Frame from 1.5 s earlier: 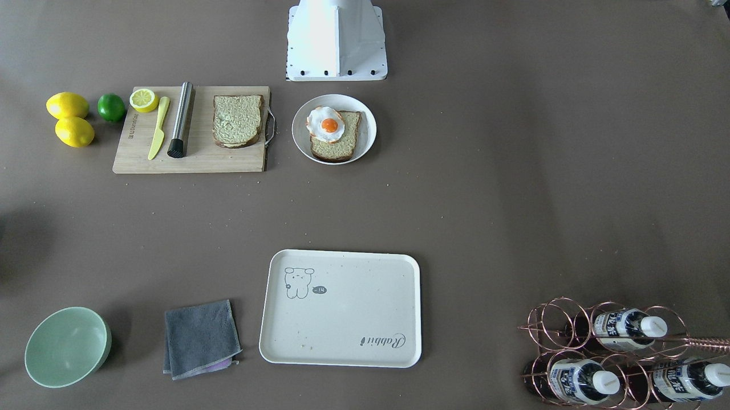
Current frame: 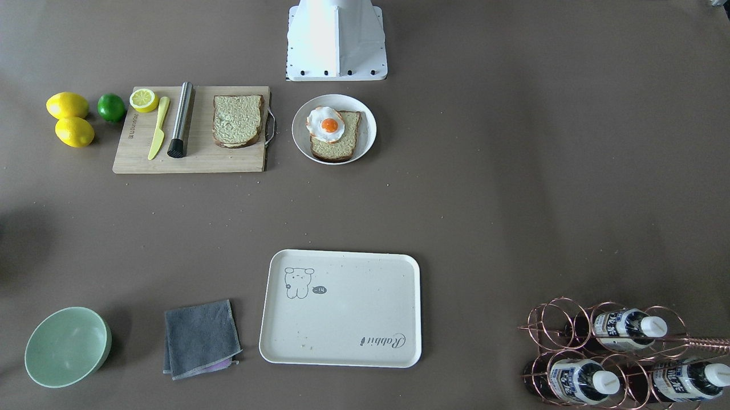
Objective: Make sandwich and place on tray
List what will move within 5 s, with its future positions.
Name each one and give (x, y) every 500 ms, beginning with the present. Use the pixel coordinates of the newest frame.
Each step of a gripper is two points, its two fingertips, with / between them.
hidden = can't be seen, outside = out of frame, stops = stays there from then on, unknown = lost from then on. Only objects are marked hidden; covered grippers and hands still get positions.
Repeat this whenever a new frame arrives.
robot's left gripper: outside outside outside outside/(713, 156) (672, 187)/(628, 172) (568, 183)/(528, 172) (489, 176)/(450, 166) (470, 173)/(432, 164) (465, 170)/(427, 161) stops
robot's right gripper: outside outside outside outside (73, 157)/(30, 170) (148, 136)/(106, 144) (213, 114)/(175, 116) (232, 97)/(200, 102) (225, 109)/(198, 114) (228, 107)/(203, 112) (230, 105)/(209, 109)

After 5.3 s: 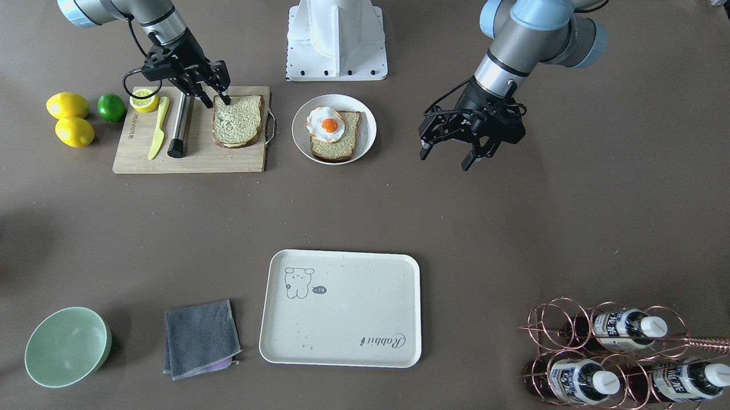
plain bread slice: (237, 121) (241, 119) (259, 112) (292, 112) (318, 112) (333, 114) (334, 120) (333, 124) stops
robot's left gripper: (462, 168)/(424, 158) (462, 168)/(423, 158) (458, 166)/(420, 155) (453, 164)/(415, 153) (451, 163)/(413, 152) (450, 164)/(413, 152) (447, 163)/(409, 152) (445, 162)/(408, 151) (445, 162)/(407, 150) (441, 159)/(404, 148) (421, 147)/(386, 136)
robot's right gripper: (226, 106)/(220, 107) (228, 95)/(225, 96) (228, 91)/(226, 91) (267, 91)/(265, 92) (307, 87)/(305, 88) (320, 89)/(318, 89) (318, 99)/(316, 99) (319, 102)/(317, 103) (319, 104)/(314, 105) (323, 107)/(295, 113) (278, 146)/(240, 149)

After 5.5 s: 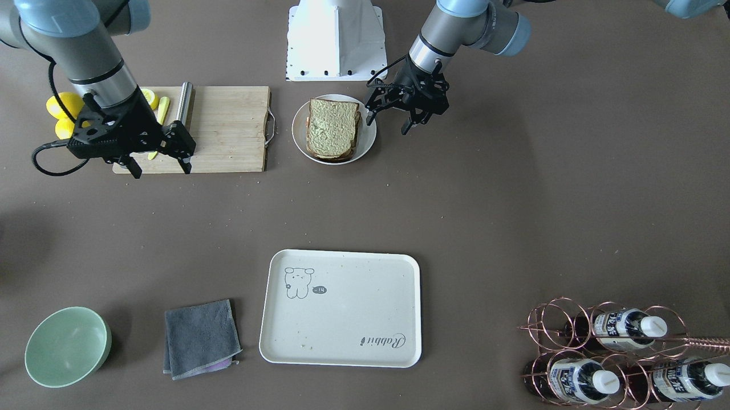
plain bread slice: (333, 128) (333, 128) (333, 128) (329, 130) (324, 133) (321, 140) (329, 173) (337, 222) (343, 280) (336, 307) (328, 304)
round white plate: (334, 129) (334, 129) (334, 129) (331, 131) (326, 133) (324, 139) (333, 172) (341, 220) (349, 276) (343, 302) (333, 299)
brown-crusted bread slice: (335, 134) (335, 134) (335, 134) (331, 137) (327, 139) (324, 145) (334, 178) (342, 226) (349, 282) (342, 309) (333, 305)
robot's left gripper: (402, 132)/(370, 123) (386, 131)/(372, 127) (381, 135)/(368, 132) (381, 138)/(371, 136) (371, 135)/(370, 135) (367, 140)/(366, 140) (380, 167)/(379, 167) (402, 217)/(401, 217) (409, 281)/(408, 281) (395, 298)/(393, 297) (383, 293)/(380, 293)
robot's right gripper: (187, 172)/(141, 177) (108, 173)/(56, 181) (95, 173)/(42, 180) (93, 173)/(41, 181) (93, 173)/(41, 181) (84, 174)/(32, 180) (38, 169)/outside outside outside outside outside

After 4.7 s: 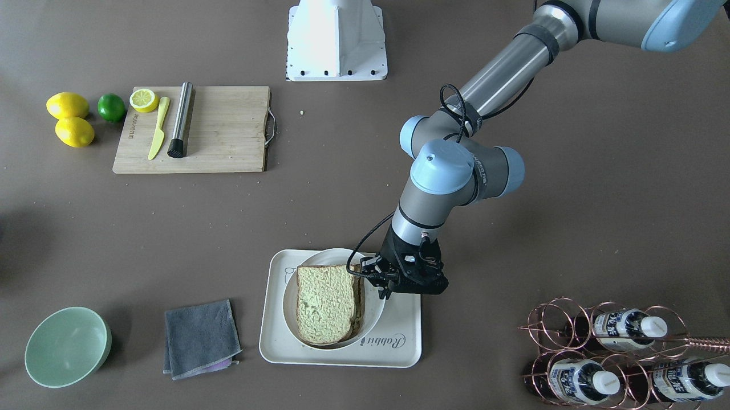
robot's left gripper: (385, 294)/(384, 294) (398, 294)/(373, 292) (426, 272)/(383, 264) (508, 236)/(465, 225) (628, 217)/(584, 203) (727, 179)/(682, 164) outside outside outside stops

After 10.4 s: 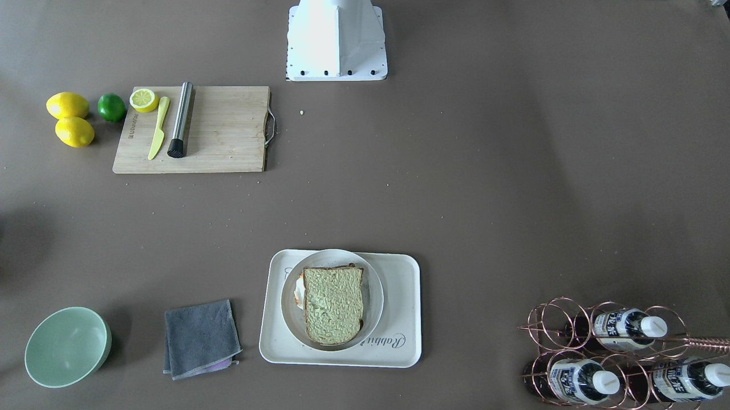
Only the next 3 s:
robot's left gripper: outside outside outside outside outside/(728, 121) outside/(726, 120) outside/(727, 129)

